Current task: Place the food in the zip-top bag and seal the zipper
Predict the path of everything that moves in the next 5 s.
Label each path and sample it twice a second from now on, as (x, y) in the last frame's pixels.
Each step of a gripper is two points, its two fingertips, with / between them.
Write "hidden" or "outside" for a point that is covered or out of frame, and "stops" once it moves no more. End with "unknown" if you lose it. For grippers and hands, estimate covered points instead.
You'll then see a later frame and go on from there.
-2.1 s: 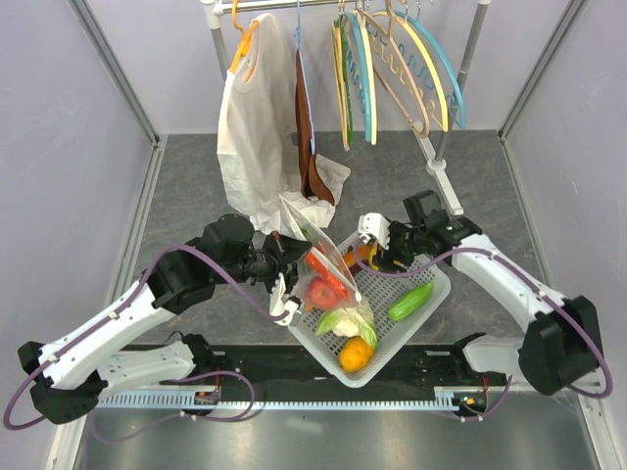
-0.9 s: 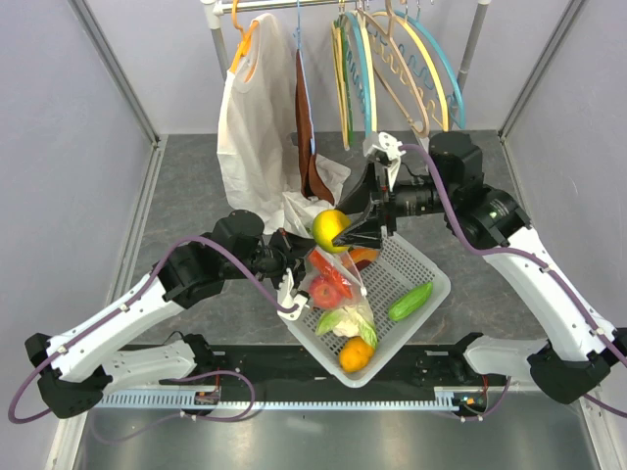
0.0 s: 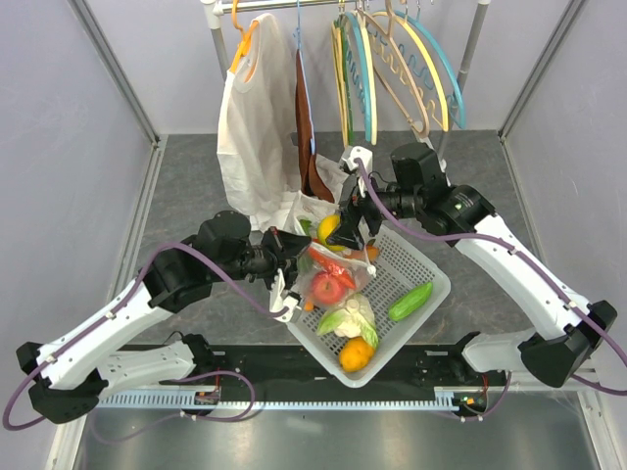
yellow-green mango: (333, 232) (318, 257) (311, 263) (311, 264) (311, 264) (311, 264) (311, 264) (309, 264) stops
green cucumber: (410, 301) (410, 301) (410, 301) (410, 301) (410, 301) (408, 301) (402, 296) (381, 277) (360, 233) (328, 202) (315, 205)
robot's left gripper: (311, 242)/(311, 242) (307, 233)/(307, 233) (302, 227)/(302, 227) (302, 227)/(302, 227) (304, 228)/(304, 228) stops
robot's right gripper: (327, 240)/(340, 212) (366, 220)/(385, 187) (387, 282)/(395, 246) (410, 301)/(403, 280) (418, 298)/(403, 279) (416, 305)/(400, 289) (413, 307)/(401, 295) (393, 285)/(386, 268) (369, 264)/(368, 242) (315, 204)/(318, 190) (309, 206)/(317, 194)

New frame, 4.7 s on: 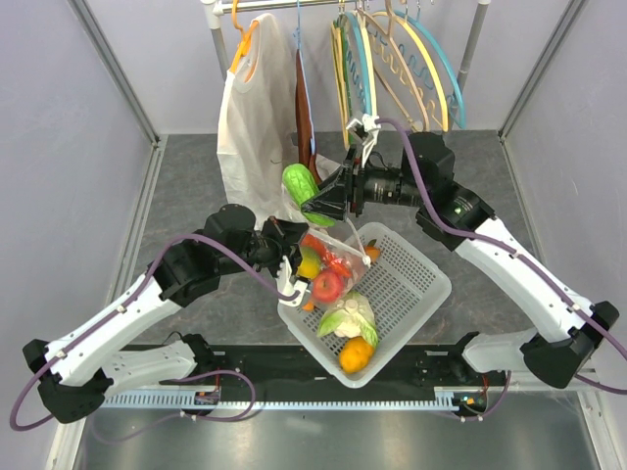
clear zip-top bag: (324, 251) (324, 250) (324, 248) (324, 246) (323, 245) (323, 245) (319, 246) (315, 246) (311, 246) (317, 247) (317, 246)
green cucumber: (308, 195) (320, 213) (325, 229) (325, 242) stops
orange: (356, 354) (356, 354) (356, 354) (356, 354) (356, 354) (356, 354) (356, 354) hidden (356, 354) hidden (335, 299)
robot's right gripper: (303, 204)/(310, 193) (315, 224)/(324, 213) (323, 222)/(342, 193) (377, 267)/(394, 226) (390, 321)/(380, 289) (377, 338)/(356, 315) (369, 349)/(343, 335) (376, 355)/(346, 347) (369, 355)/(345, 348) (363, 340)/(340, 324) (354, 317)/(341, 286)

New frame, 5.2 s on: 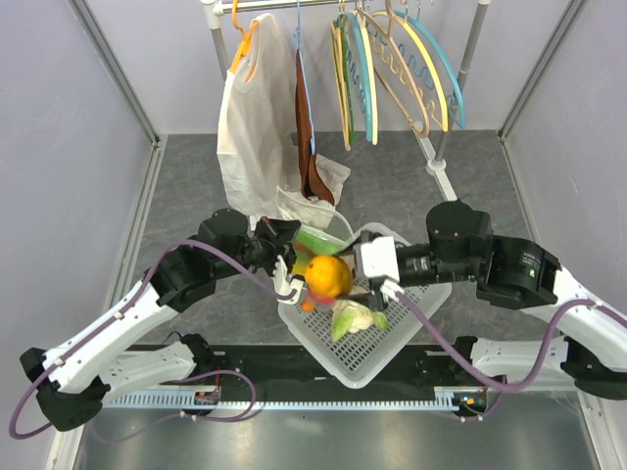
clear zip-top bag: (317, 247) (317, 247) (318, 245) (318, 222) (315, 211) (309, 209) (305, 207) (307, 213) (313, 227) (312, 236) (310, 241)
yellow-green mango: (301, 261) (299, 258) (298, 256) (301, 242) (298, 236) (293, 234) (289, 231) (298, 236) (311, 248) (317, 255) (317, 259)
green cucumber: (322, 244) (326, 253) (326, 253) (326, 234) (320, 223) (319, 218) (318, 216) (323, 218) (322, 222) (323, 227) (323, 230)
orange: (328, 276) (316, 224) (322, 208) (328, 208) (326, 204) (322, 197) (318, 192) (314, 198) (304, 226) (300, 242) (301, 246)
red apple: (322, 288) (318, 284) (317, 281) (322, 264) (317, 256) (318, 249) (315, 246) (329, 242) (340, 236) (346, 238) (345, 241)
carrot with green leaves: (316, 258) (314, 253) (313, 250) hidden hidden (291, 235) (288, 235) (298, 241) (311, 244) (315, 246) (311, 248)
robot's left gripper: (301, 225)/(301, 225) (303, 219)/(303, 219) (303, 217)/(303, 217) (303, 200)/(303, 200) (298, 185)/(298, 185) (292, 183)/(292, 183) (290, 177)/(290, 177) (281, 181)/(281, 181) (277, 192)/(290, 235) (303, 207)/(310, 229) (320, 195)/(326, 216)
robot's right gripper: (336, 292)/(332, 256) (310, 223)/(323, 195) (323, 229)/(338, 201) (334, 223)/(355, 183) (351, 219)/(368, 198) (345, 223)/(366, 201) (341, 208)/(356, 198) (345, 195)/(345, 195) (334, 202)/(334, 202) (328, 209)/(328, 209) (331, 213)/(331, 213)

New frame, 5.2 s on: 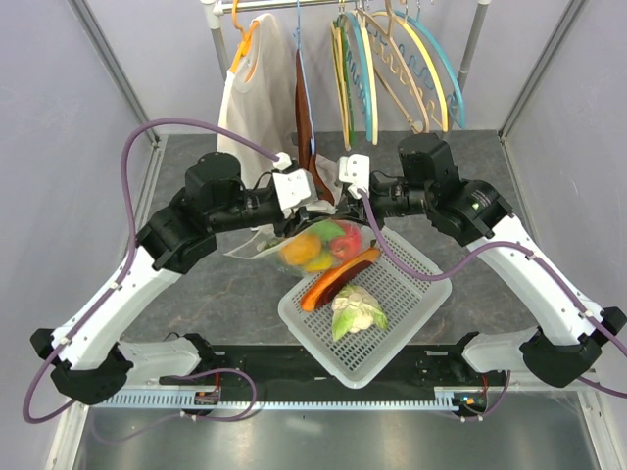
clear zip-top bag: (310, 243) (310, 244) (311, 242) (312, 239) (314, 238) (315, 233) (316, 229) (319, 223) (318, 222) (311, 227) (295, 238)
yellow-green mango: (317, 259) (318, 259) (318, 259) (315, 259) (317, 257) (322, 251) (326, 246) (330, 240) (332, 237) (325, 242) (313, 250)
green cucumber: (322, 231) (323, 232) (323, 231) (323, 231) (325, 229) (329, 222) (331, 217) (334, 210) (334, 207) (324, 211) (304, 218)
orange: (301, 248) (301, 248) (301, 248) (298, 242) (300, 240) (305, 235) (308, 230) (312, 224) (311, 223) (303, 231) (290, 241)
red apple: (345, 242) (345, 242) (346, 242) (346, 248) (347, 245) (353, 238) (356, 232) (360, 226) (360, 220) (348, 220) (332, 223)
carrot with green leaves: (309, 249) (309, 249) (310, 249) (311, 249) (310, 247) (313, 243) (314, 239) (317, 235) (316, 234) (308, 240) (292, 250)
robot's left gripper: (324, 194)/(330, 215) (333, 200)/(337, 216) (331, 212)/(331, 212) (310, 216)/(310, 216) (283, 220)/(283, 220) (265, 224)/(265, 224) (251, 226)/(251, 226) (242, 226)/(242, 226) (242, 205)/(255, 230) (265, 204)/(273, 230) (270, 226)/(274, 239)
robot's right gripper: (332, 215)/(332, 215) (331, 215)/(331, 215) (332, 215)/(332, 215) (332, 214)/(332, 214) (333, 211)/(333, 211) (337, 202)/(337, 202) (339, 192)/(339, 192) (339, 188)/(339, 188) (339, 178)/(339, 178) (327, 181)/(327, 181) (307, 190)/(307, 190)

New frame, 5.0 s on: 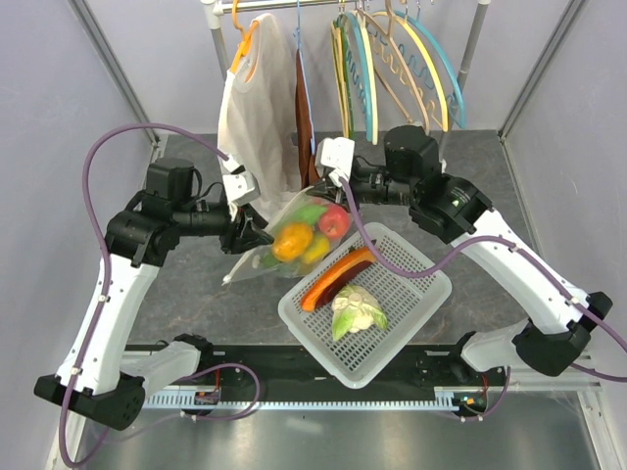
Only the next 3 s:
clear zip-top bag: (296, 238) (252, 255) (202, 239) (182, 197) (190, 211) (214, 254) (217, 278)
yellow-green mango: (315, 249) (249, 279) (201, 254) (187, 205) (192, 218) (215, 258) (211, 275)
green cucumber: (306, 217) (265, 250) (212, 227) (192, 179) hidden (219, 253) (226, 264)
orange: (292, 241) (238, 252) (193, 228) (179, 186) (202, 214) (225, 271) (230, 286)
red apple: (333, 221) (282, 275) (227, 248) (207, 195) hidden (223, 231) (232, 241)
carrot with green leaves: (294, 250) (239, 274) (182, 253) (165, 209) (177, 215) (201, 240) (200, 263)
robot's left gripper: (270, 226)/(274, 239) (231, 232)/(231, 232) (181, 217)/(181, 217) (165, 170)/(165, 170) (190, 226)/(190, 226) (211, 284)/(211, 284) (220, 262)/(219, 297)
robot's right gripper: (307, 190)/(307, 190) (292, 217)/(300, 173) (301, 219)/(310, 174) (303, 220)/(313, 176) (306, 221)/(316, 177) (307, 221)/(317, 177) (312, 225)/(323, 183)

